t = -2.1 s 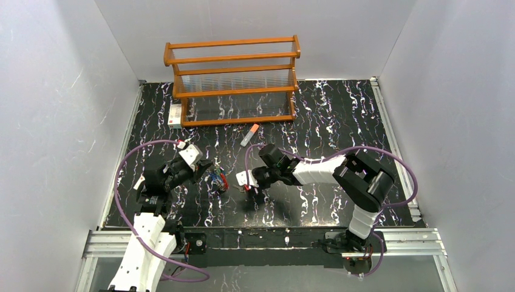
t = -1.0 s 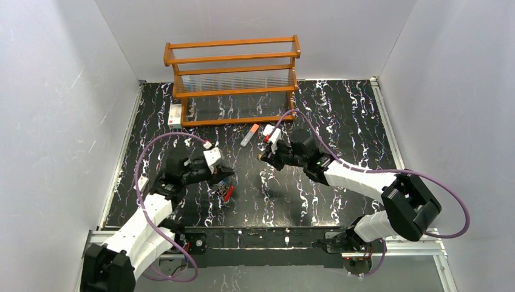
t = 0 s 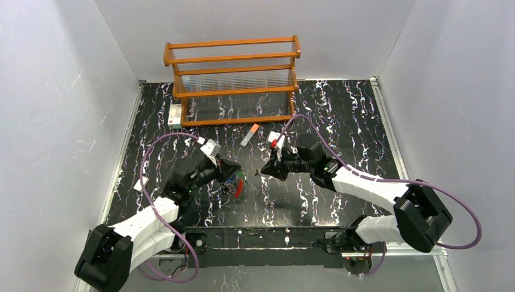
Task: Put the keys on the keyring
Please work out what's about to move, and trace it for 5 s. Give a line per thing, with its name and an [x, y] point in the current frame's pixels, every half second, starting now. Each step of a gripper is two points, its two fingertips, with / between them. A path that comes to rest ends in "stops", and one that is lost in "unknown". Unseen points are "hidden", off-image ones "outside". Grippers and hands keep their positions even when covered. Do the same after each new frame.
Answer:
large keyring with red grip and tagged keys: [235, 184] [237, 190] [235, 194] [235, 194] [234, 194] [232, 195] [231, 195] [230, 194] [236, 191] [237, 187] [237, 186]
small brass key: [257, 173] [252, 177] [249, 182] [246, 186] [245, 185] [244, 186] [244, 185] [245, 185] [246, 181] [247, 175] [248, 170]
robot's left gripper: [242, 166]/[242, 166] [245, 175]/[245, 175] [243, 181]/[243, 181] [243, 181]/[243, 181] [243, 181]/[243, 181] [243, 182]/[243, 182] [243, 182]/[243, 182] [243, 181]/[243, 181] [242, 177]/[242, 177] [241, 170]/[241, 170] [242, 169]/[242, 169]
robot's right gripper: [261, 171]/[261, 171] [255, 174]/[255, 174] [251, 178]/[251, 178] [248, 185]/[248, 185] [245, 182]/[245, 182] [245, 182]/[245, 182] [246, 182]/[246, 182] [246, 181]/[246, 181] [250, 177]/[250, 177] [250, 172]/[250, 172] [251, 163]/[251, 163]

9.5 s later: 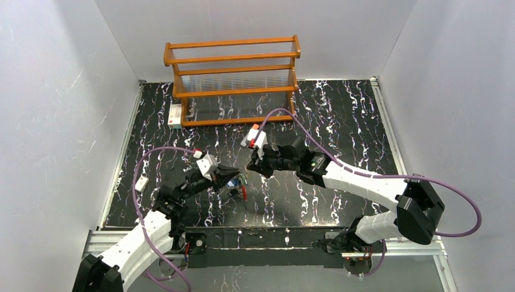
robot's right gripper: [247, 167]/[247, 167] [248, 165]/[248, 165] [247, 166]/[247, 166] [246, 171]/[246, 171] [244, 174]/[244, 174] [243, 171]/[243, 171] [243, 171]/[243, 171] [243, 171]/[243, 171] [243, 173]/[243, 173] [243, 175]/[243, 175] [244, 177]/[248, 168]

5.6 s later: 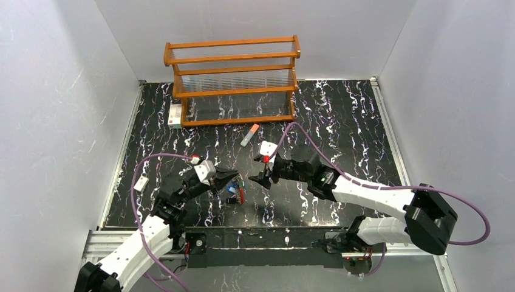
large keyring with red grip and tagged keys: [237, 190] [237, 190] [237, 190] [237, 190] [237, 191] [246, 196] [254, 202] [253, 202] [252, 202] [252, 202] [255, 199]
small brass key: [241, 181] [241, 180] [241, 180] [241, 181] [242, 182] [253, 186] [273, 195] [271, 195] [270, 195] [267, 193] [264, 190]
robot's left gripper: [239, 171]/[239, 171] [239, 171]/[239, 171] [240, 172]/[240, 172] [240, 171]/[240, 171] [239, 170]/[240, 173] [241, 162]/[245, 173] [254, 176]/[256, 185] [267, 188]/[267, 192] [270, 188]/[270, 188] [266, 186]/[266, 186] [264, 182]/[264, 182]
robot's right gripper: [248, 177]/[254, 159] [250, 177]/[251, 161] [242, 177]/[241, 165] [239, 174]/[238, 171] [240, 174]/[240, 174] [255, 180]/[255, 180] [270, 189]/[270, 189] [268, 189]/[268, 189] [267, 190]/[267, 190] [264, 188]/[265, 174] [265, 184]/[264, 174]

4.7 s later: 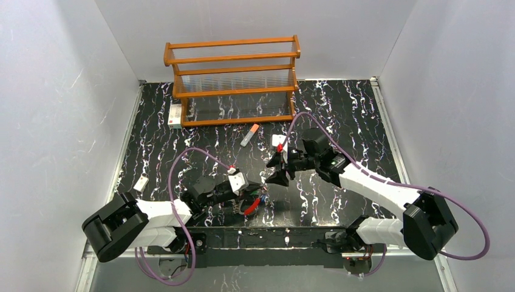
small brass key: [264, 192] [264, 188] [264, 186] [264, 187] [264, 187] [263, 187] [262, 187] [264, 188] [271, 190] [279, 195] [277, 197]
robot's left gripper: [264, 185]/[264, 185] [264, 180]/[264, 180] [264, 180]/[264, 180] [264, 180]/[264, 180] [264, 180]/[264, 180] [264, 180]/[264, 180] [265, 180]/[265, 180] [264, 179]/[264, 180] [259, 171]/[262, 181] [265, 181]/[266, 187] [271, 189]/[271, 192]
robot's right gripper: [265, 181]/[266, 166] [264, 183]/[264, 176] [264, 179]/[264, 179] [265, 180]/[265, 180] [265, 183]/[265, 182] [265, 186]/[265, 173] [262, 183]/[262, 178] [262, 181]/[262, 181] [269, 180]/[269, 180] [275, 191]/[275, 191] [272, 191]/[272, 191]

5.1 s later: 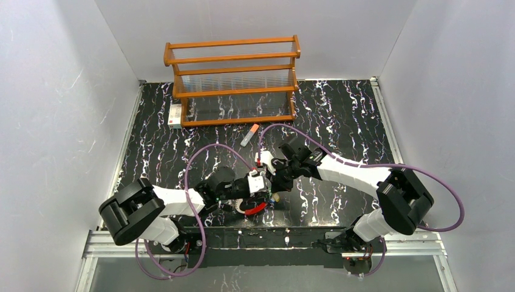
small brass key: [276, 198] [276, 198] [263, 193] [264, 188] [265, 189] [267, 191] [279, 197] [278, 198] [278, 198] [273, 198] [265, 188]
robot's left gripper: [271, 189]/[271, 192] [271, 189]/[271, 189] [263, 184]/[263, 184] [265, 181]/[265, 181] [265, 181]/[265, 181] [258, 172]/[264, 184] [263, 176]/[267, 187] [271, 186]/[272, 190] [272, 188]/[273, 191] [272, 189]/[272, 189] [263, 181]/[263, 181]
robot's right gripper: [271, 191]/[271, 191] [270, 192]/[270, 188] [269, 187]/[270, 175] [265, 184]/[264, 179] [264, 182]/[264, 182] [267, 182]/[267, 182] [274, 191]/[274, 191] [271, 193]/[271, 193] [270, 192]/[270, 192] [268, 193]/[270, 184] [266, 183]/[267, 175]

